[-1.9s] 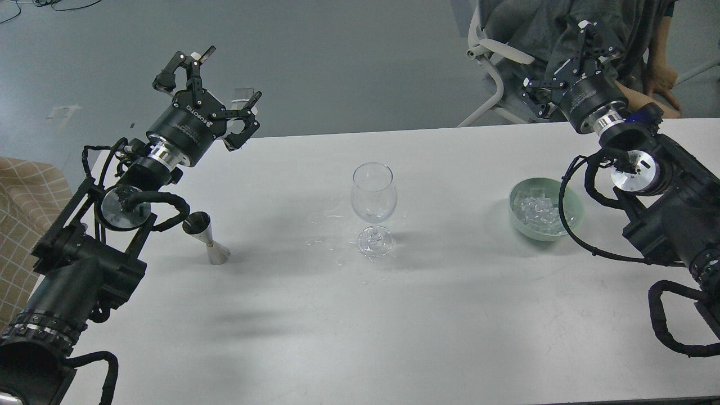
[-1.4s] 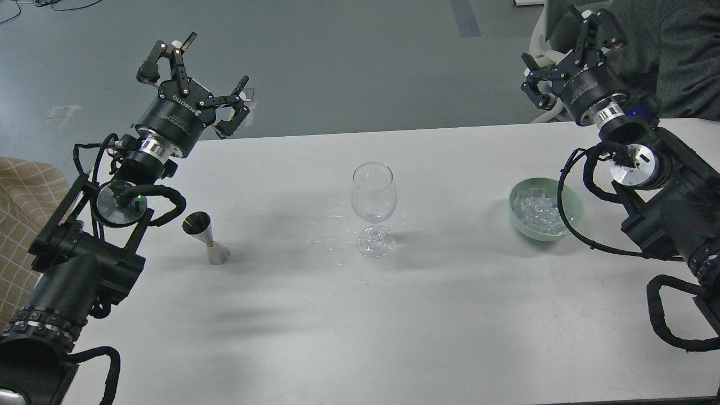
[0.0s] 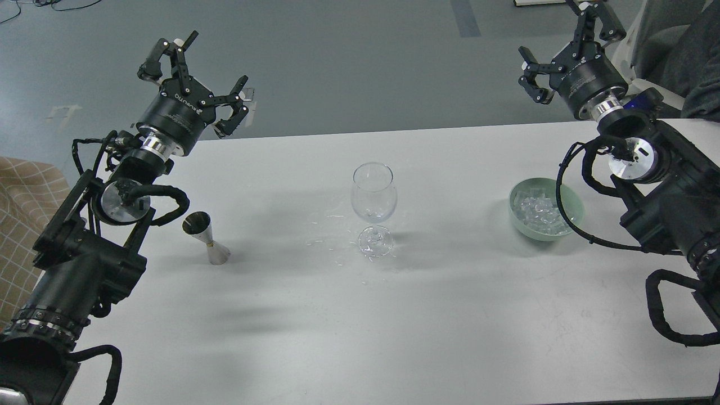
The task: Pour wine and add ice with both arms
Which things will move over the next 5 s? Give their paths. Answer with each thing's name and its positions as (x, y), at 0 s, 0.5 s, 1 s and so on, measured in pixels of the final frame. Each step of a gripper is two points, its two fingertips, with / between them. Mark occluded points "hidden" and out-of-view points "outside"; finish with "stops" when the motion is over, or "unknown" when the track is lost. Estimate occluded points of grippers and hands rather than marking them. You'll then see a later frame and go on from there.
robot's left gripper: (195, 35)/(242, 75) (202, 32)/(246, 75) (153, 18)/(206, 63) (97, 108)/(158, 144) (102, 205)/(160, 234) (152, 243)/(203, 265) (173, 239)/(220, 257) (183, 238)/(229, 253) (190, 226)/(232, 241) (195, 224)/(222, 233) (210, 217)/(220, 221)
robot's right gripper: (567, 3)/(524, 48) (567, 7)/(524, 52) (569, 5)/(526, 51) (569, 7)/(526, 52) (569, 9)/(526, 54) (566, 11)/(524, 56) (564, 13)/(523, 58) (563, 18)/(522, 63) stops

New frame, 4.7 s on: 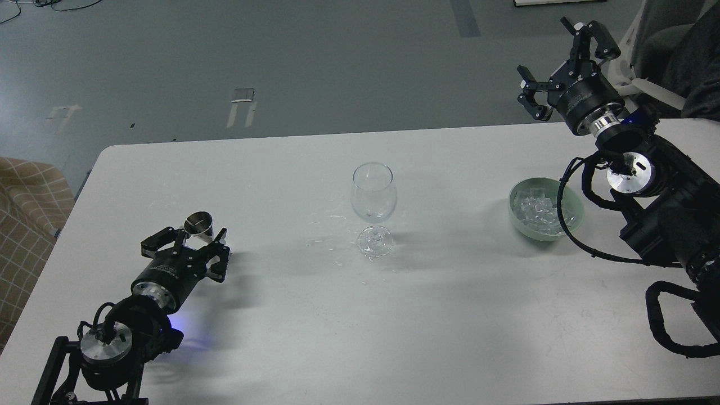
steel jigger: (207, 239) (210, 222) (213, 203) (211, 180) (207, 159) (206, 145) (208, 140) (228, 139) (253, 147) (287, 158) (309, 166)
robot's left gripper: (199, 222)/(220, 229) (217, 221)/(218, 222) (217, 206)/(217, 206) (214, 177)/(214, 177) (212, 156)/(212, 156) (212, 143)/(212, 143) (215, 139)/(215, 139) (236, 138)/(236, 138) (261, 147)/(261, 147) (297, 157)/(297, 157) (320, 168)/(320, 168)
robot's right gripper: (562, 23)/(522, 67) (562, 23)/(522, 67) (562, 23)/(522, 67) (562, 26)/(522, 70) (562, 25)/(522, 69) (560, 25)/(520, 69) (552, 31)/(514, 75) (555, 27)/(517, 72) (554, 31)/(516, 75) (554, 33)/(516, 77) (554, 37)/(517, 80)

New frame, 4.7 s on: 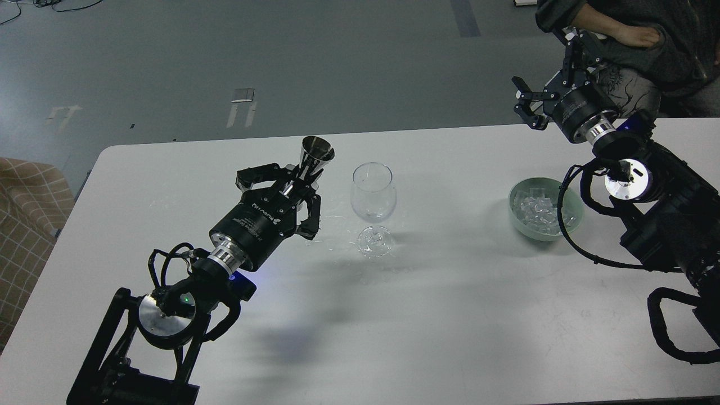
steel jigger: (305, 165) (313, 167) (321, 168) (321, 166) (319, 163) (328, 169) stops
robot's left gripper: (311, 164)/(311, 164) (324, 169)/(324, 169) (324, 160)/(324, 160) (325, 159)/(325, 159) (322, 154)/(322, 154) (333, 161)/(333, 161) (330, 160)/(330, 160) (327, 159)/(327, 159) stops

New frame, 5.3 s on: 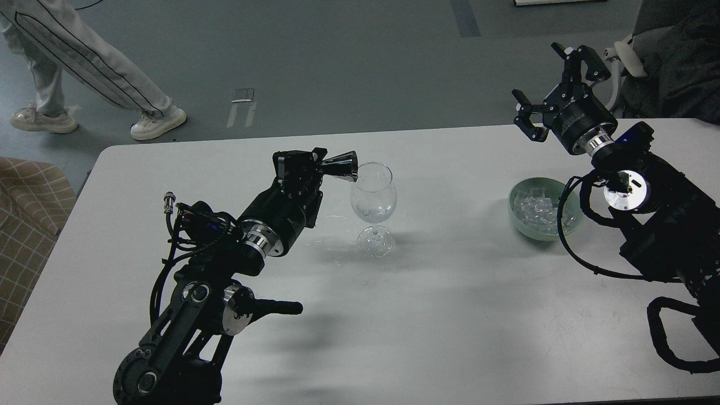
steel jigger: (324, 168) (331, 162) (328, 160) (314, 144) (278, 117) (201, 120) (200, 183) (200, 201) (200, 209) (202, 216) (204, 220)
robot's left gripper: (323, 155)/(323, 155) (331, 148)/(331, 148) (328, 145)/(328, 145) (330, 145)/(330, 145) (281, 103)/(281, 103) (202, 128)/(202, 128) (201, 183)/(201, 183) (200, 199)/(207, 201) (195, 199)/(210, 203) (196, 201)/(212, 206) (199, 205)/(215, 210)

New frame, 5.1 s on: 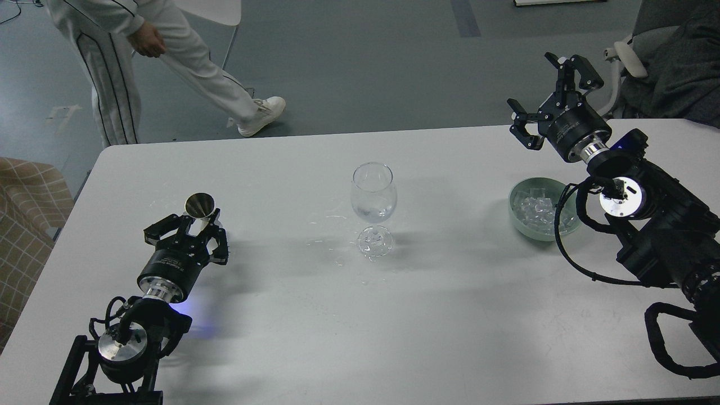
robot's left gripper: (198, 205)/(216, 210) (197, 207)/(219, 213) (197, 207)/(220, 215) (193, 205)/(224, 215) (184, 208)/(230, 223) (182, 209)/(229, 224) (180, 229)/(227, 243) (134, 239)/(185, 253) (15, 182)/(79, 207) (60, 57)/(107, 102) (162, 50)/(177, 94)
robot's right gripper: (546, 59)/(511, 100) (546, 62)/(511, 103) (546, 64)/(511, 105) (547, 63)/(513, 104) (547, 64)/(512, 105) (547, 64)/(512, 105) (546, 64)/(511, 105) (558, 63)/(522, 105) (583, 48)/(545, 92) (582, 38)/(545, 84) (536, 54)/(515, 101)

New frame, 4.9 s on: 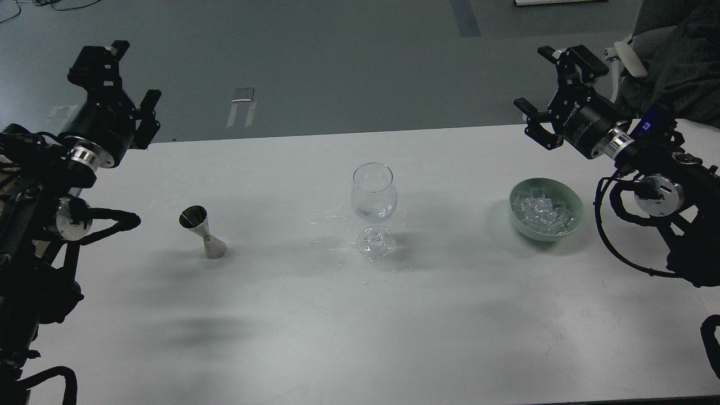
clear ice cube: (538, 202) (538, 202) (538, 202) (538, 202) (538, 202) (538, 202) (542, 199) (554, 168) (561, 42) (439, 62) (402, 147)
robot's left gripper: (138, 45)/(163, 90) (171, 35)/(193, 80) (180, 38)/(206, 83) (191, 41)/(215, 86) (192, 42)/(216, 87) (191, 44)/(216, 89) (189, 44)/(214, 89) (188, 44)/(213, 88) (195, 40)/(220, 85) stops
robot's right gripper: (538, 54)/(516, 101) (531, 72)/(528, 115) (575, 120)/(610, 128) (557, 180)/(588, 173) (538, 201)/(563, 195) (533, 206)/(553, 202) (536, 207)/(544, 205) (553, 183)/(553, 183) (576, 36)/(576, 36) (428, 69)/(428, 69) (400, 160)/(400, 160)

